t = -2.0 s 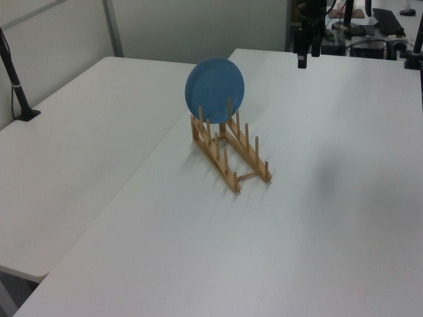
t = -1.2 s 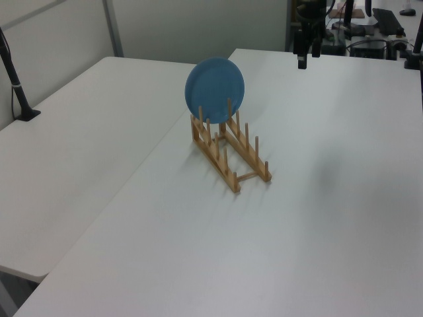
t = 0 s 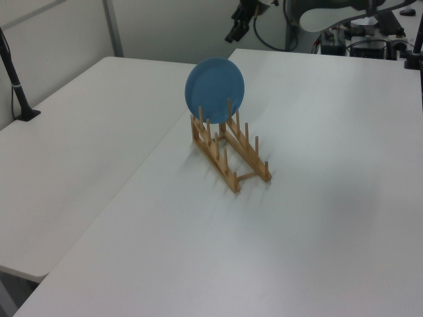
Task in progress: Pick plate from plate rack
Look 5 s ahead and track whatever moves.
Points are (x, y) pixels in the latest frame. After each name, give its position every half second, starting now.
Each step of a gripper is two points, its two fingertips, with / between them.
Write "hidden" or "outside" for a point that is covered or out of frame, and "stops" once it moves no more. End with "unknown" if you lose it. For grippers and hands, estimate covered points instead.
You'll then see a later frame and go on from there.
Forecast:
blue plate: (215, 90) (215, 90) (215, 90) (215, 90) (213, 88) (209, 86) (206, 92) stops
wooden plate rack: (227, 144) (227, 144) (227, 144) (227, 144) (224, 144) (219, 145) stops
gripper: (233, 19)/(227, 40) (213, 34)/(210, 56) (208, 42)/(206, 62) (208, 48)/(207, 66) (209, 59)/(209, 63) (209, 42)/(209, 47) (221, 7)/(221, 12) (221, 39)/(219, 57) (218, 61)/(217, 73) (219, 58)/(218, 70) (219, 58)/(218, 66)

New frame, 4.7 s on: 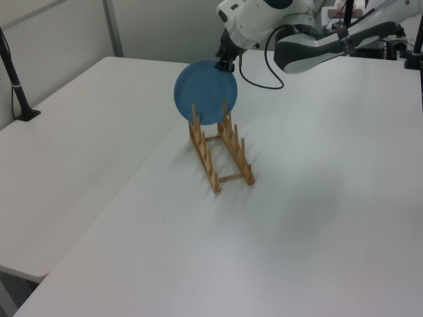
blue plate: (206, 92) (206, 92) (206, 92) (205, 68) (202, 43) (213, 47) (273, 84) (298, 114) (304, 138) (305, 141) (306, 142)
gripper: (218, 56)/(218, 67) (219, 60)/(218, 67) (218, 61)/(217, 65) (214, 51)/(214, 54) (216, 9)/(215, 11) (236, 26)/(234, 27) (293, 66)/(292, 67) (311, 94)/(310, 94) (314, 117)/(313, 118) (320, 109)/(313, 116) (313, 73)/(301, 84)

